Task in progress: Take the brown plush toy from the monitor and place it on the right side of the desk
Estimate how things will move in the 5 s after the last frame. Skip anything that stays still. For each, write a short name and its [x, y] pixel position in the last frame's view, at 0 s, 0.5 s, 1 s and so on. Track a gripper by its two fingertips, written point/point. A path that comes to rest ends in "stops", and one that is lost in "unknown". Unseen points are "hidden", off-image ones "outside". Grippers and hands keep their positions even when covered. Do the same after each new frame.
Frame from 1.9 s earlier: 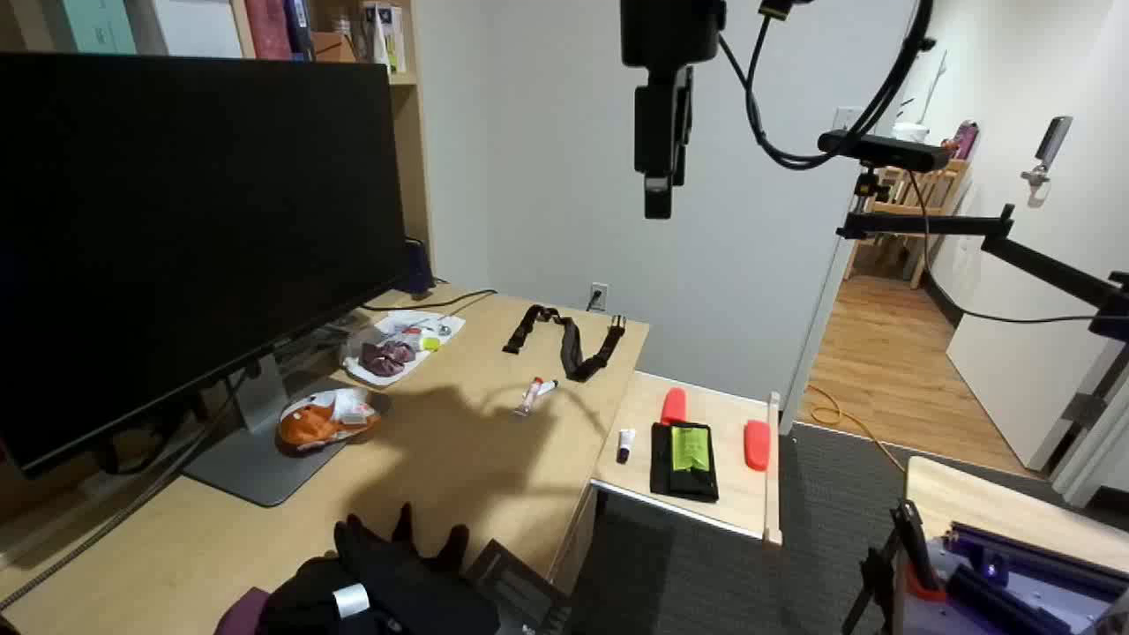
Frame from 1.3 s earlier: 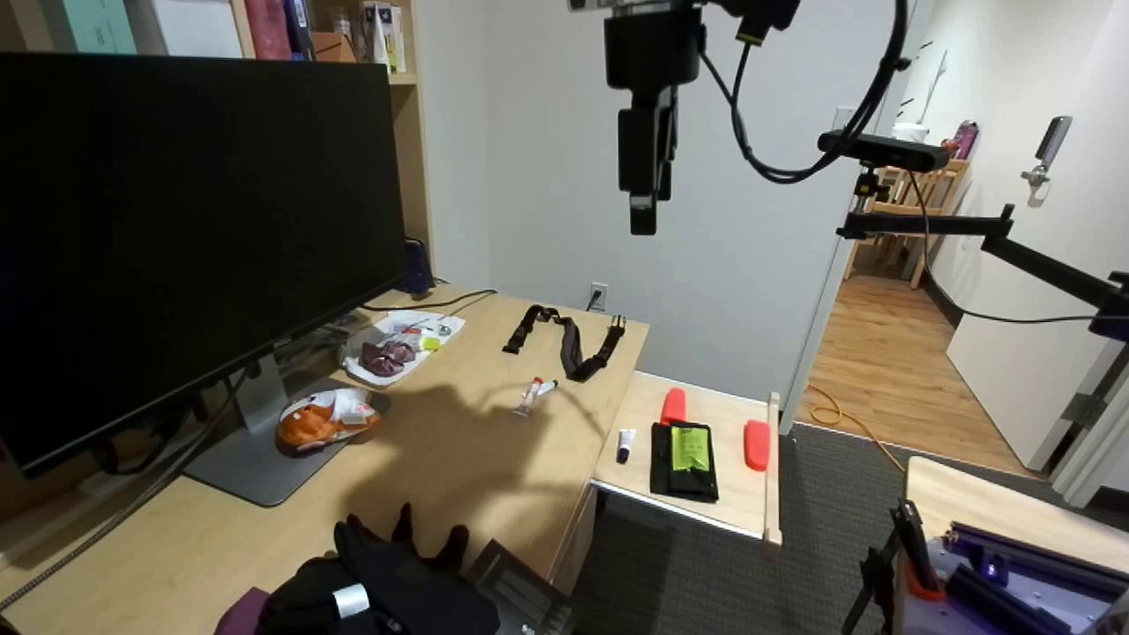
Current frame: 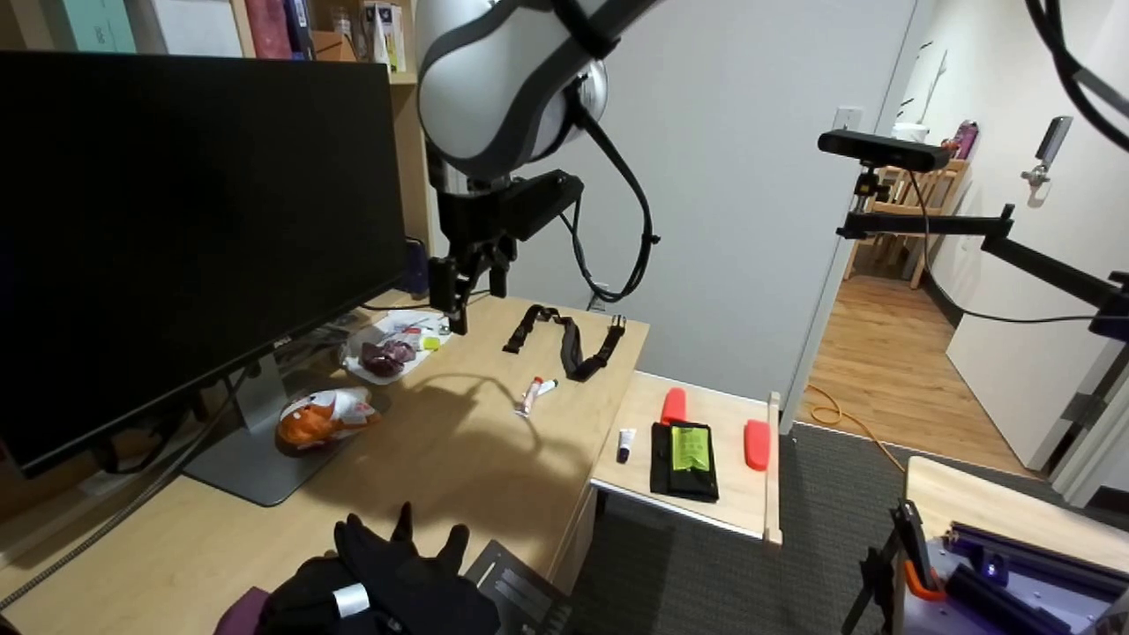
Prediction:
gripper: [498, 296]/[461, 330] [456, 291]/[417, 325] [393, 330]/[356, 369] [402, 360]/[366, 398] [397, 376]/[361, 412] [387, 384]/[351, 421] [395, 405]/[373, 428] [405, 414]/[399, 420] [405, 390]/[386, 411] [408, 394]/[385, 420] [409, 393]/[385, 421]

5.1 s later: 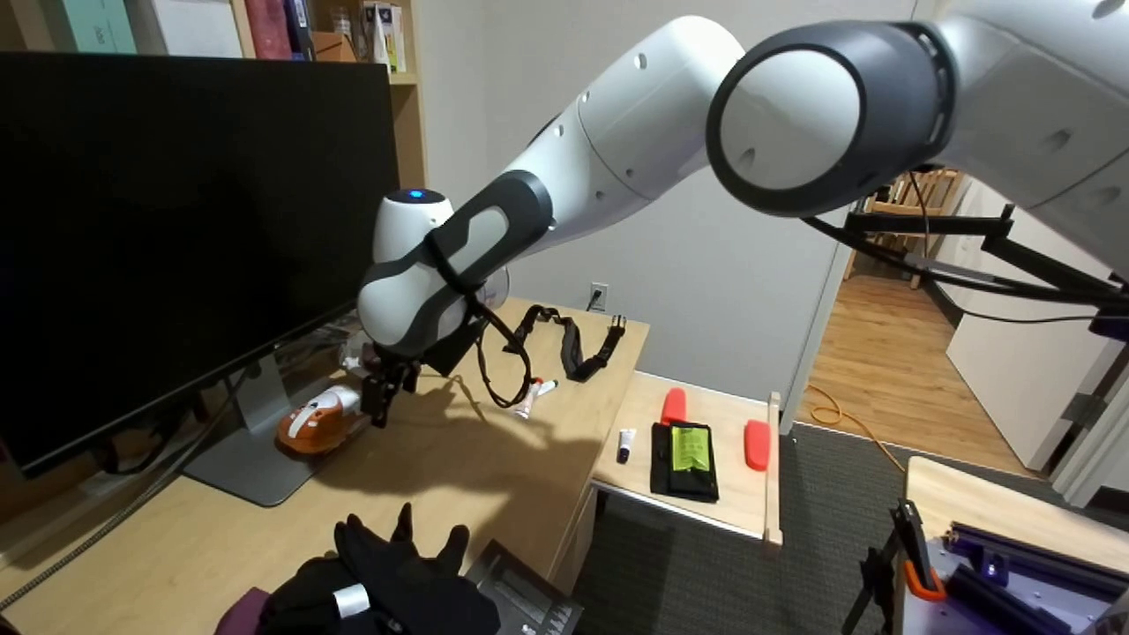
gripper: [409, 391]/[381, 423] [392, 404]/[359, 440] [371, 386]/[327, 417] [373, 375]/[329, 404] [360, 417]/[323, 453] [365, 437]/[348, 457] [395, 413]/[368, 442] [392, 401]/[357, 433] [363, 380]/[322, 409] [328, 372]/[282, 400] [301, 381]/[254, 416]

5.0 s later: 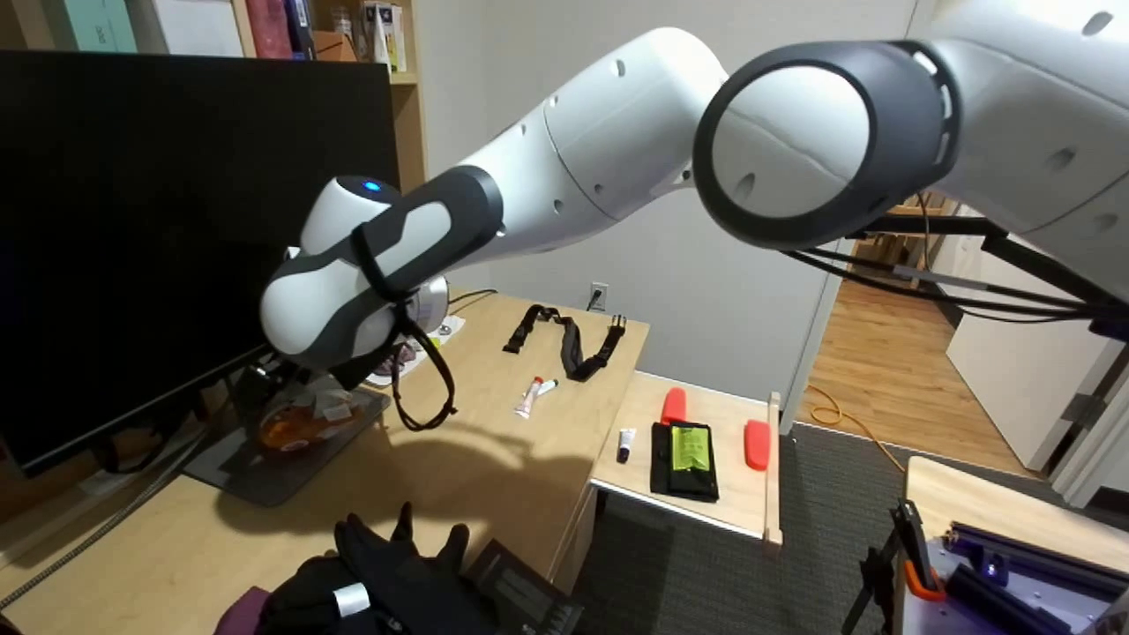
brown and white plush toy: [307, 422] [310, 423] [324, 421] [335, 412] [387, 376] [438, 339] [486, 317] [522, 335] [531, 346] stops
gripper: [301, 381]/[254, 416] [327, 391]/[291, 432] [333, 400]/[314, 427] [340, 404]/[336, 412] [383, 365]/[382, 370] [440, 329]/[438, 333] [493, 306]/[489, 309] [530, 325]/[526, 327] [535, 346]/[528, 347] [534, 336]/[505, 340] [528, 302]/[489, 314]

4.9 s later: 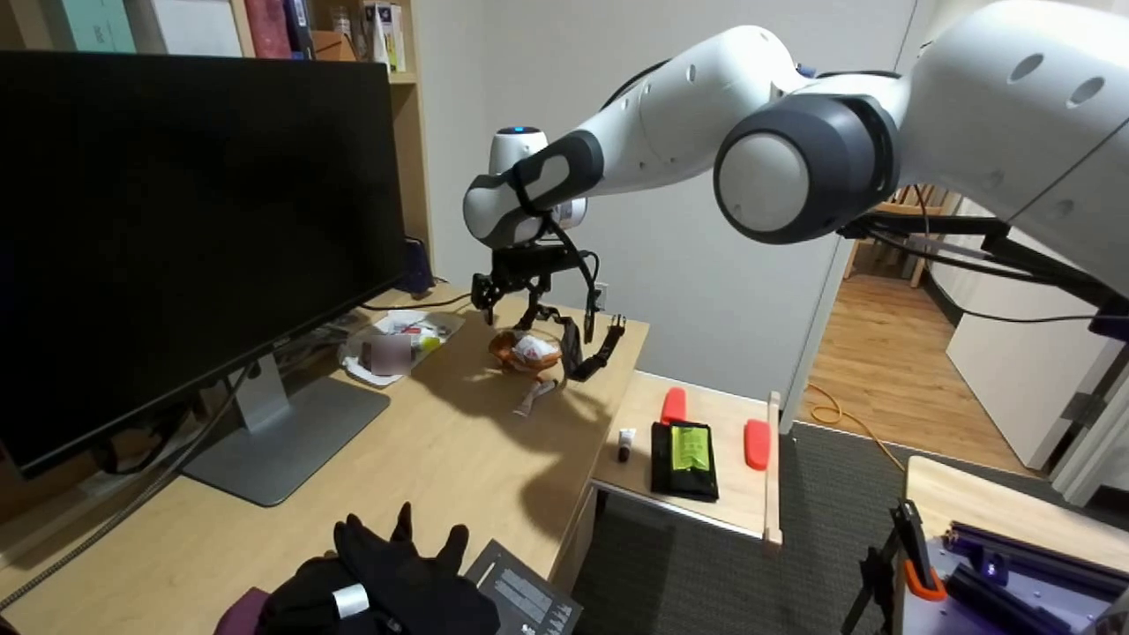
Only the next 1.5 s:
gripper: [533, 312]/[493, 323] [508, 301]/[474, 321] [432, 341]/[402, 375] [397, 346]/[367, 387]

